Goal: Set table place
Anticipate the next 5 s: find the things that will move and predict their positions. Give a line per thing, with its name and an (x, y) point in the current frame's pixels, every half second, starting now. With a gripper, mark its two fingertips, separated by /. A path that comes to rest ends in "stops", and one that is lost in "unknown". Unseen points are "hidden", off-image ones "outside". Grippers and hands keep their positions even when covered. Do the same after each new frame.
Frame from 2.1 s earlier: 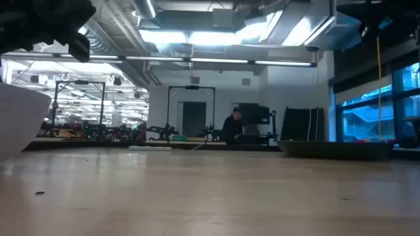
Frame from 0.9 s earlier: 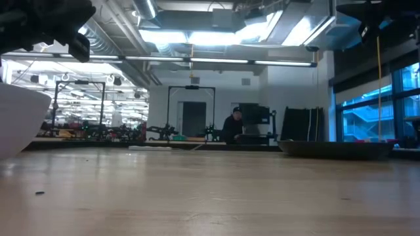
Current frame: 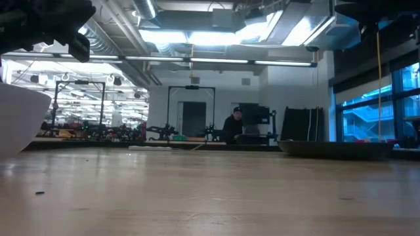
robot's left gripper: (94, 9)/(91, 5) (98, 12)/(96, 9) (107, 13)/(106, 10) outside outside outside outside outside outside outside outside
robot's right gripper: outside/(335, 8) (337, 1)/(334, 11) outside/(333, 5) outside/(332, 6) outside outside outside (320, 1)/(324, 9) (319, 49)/(323, 53) (246, 14)/(248, 26) outside/(203, 13)

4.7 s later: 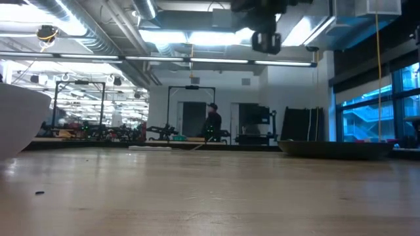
robot's left gripper: outside outside outside outside outside outside outside outside outside (52, 53)/(51, 52) (30, 76)/(28, 75)
robot's right gripper: (231, 11)/(233, 26) (213, 21)/(215, 35) (292, 98)/(295, 101) (288, 104)/(292, 106) (270, 97)/(274, 101) (285, 102)/(290, 105) (212, 5)/(213, 20) outside outside outside outside

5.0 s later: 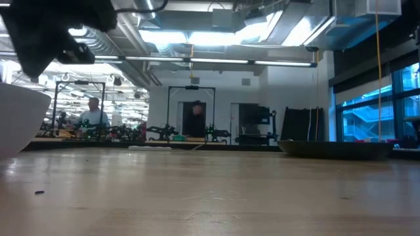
white ribbed bowl: (17, 119) (17, 119) (17, 119) (17, 119) (19, 120) (27, 119) (61, 105) (119, 70) (137, 58) (151, 60) (157, 65)
robot's left gripper: (30, 76)/(28, 75) (44, 92)/(43, 91) (44, 93)/(34, 88) (29, 108)/(17, 104) (47, 112)/(36, 109) (39, 116)/(36, 115) (91, 98)/(91, 98) (125, 73)/(125, 73) (134, 59)/(135, 59) (137, 74)/(137, 73) (146, 72)/(147, 72)
robot's right gripper: outside outside outside outside outside outside outside outside (189, 26)/(187, 31) (197, 20)/(193, 23) (196, 55)/(191, 55)

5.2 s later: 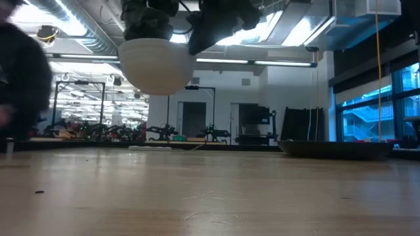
white ribbed bowl: (157, 66) (161, 59) (165, 56) (179, 60) (216, 78) (253, 95) (284, 106) (327, 99) (331, 119) (330, 124) (328, 126)
robot's left gripper: (147, 72)/(148, 72) (156, 69)/(156, 68) (163, 67)/(164, 65) (168, 70)/(171, 67) (184, 65)/(188, 63) (194, 39)/(198, 35) (179, 47)/(182, 45) (177, 48)/(181, 46) (181, 46)/(185, 43) stops
robot's right gripper: (192, 54)/(188, 54) (187, 49)/(186, 49) (188, 48)/(187, 48) (190, 51)/(189, 51) (207, 67)/(207, 67) (249, 87)/(249, 87) (281, 101)/(281, 101) (315, 92)/(315, 92) (317, 111)/(317, 111) (316, 117)/(317, 117) (311, 117)/(311, 117)

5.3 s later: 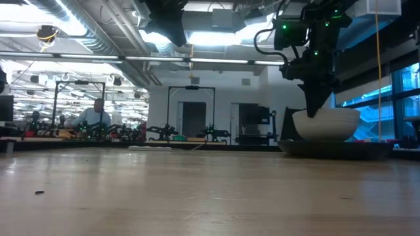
white ribbed bowl: (326, 126) (328, 130) (329, 134) (331, 136) stops
robot's right gripper: (311, 117)/(312, 117) (313, 117)/(313, 117) (314, 128)/(315, 128) (313, 128)/(315, 127) (313, 127)/(315, 127) (308, 112)/(310, 112) (335, 61)/(338, 63) (372, 33)/(376, 34) outside outside outside

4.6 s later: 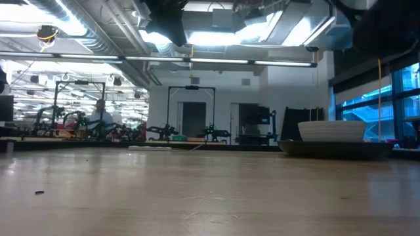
robot's left gripper: (182, 46)/(185, 43) (184, 41)/(187, 38) (183, 42)/(185, 40) (182, 42)/(184, 40) (182, 42)/(184, 40) (182, 42)/(184, 40) (182, 42)/(184, 40) (182, 42)/(183, 40) (176, 45)/(178, 43) (169, 50)/(170, 49) (171, 51)/(173, 49)
robot's right gripper: outside outside outside outside outside outside (325, 70)/(328, 70) (262, 34)/(264, 35) outside outside (303, 33)/(304, 33)

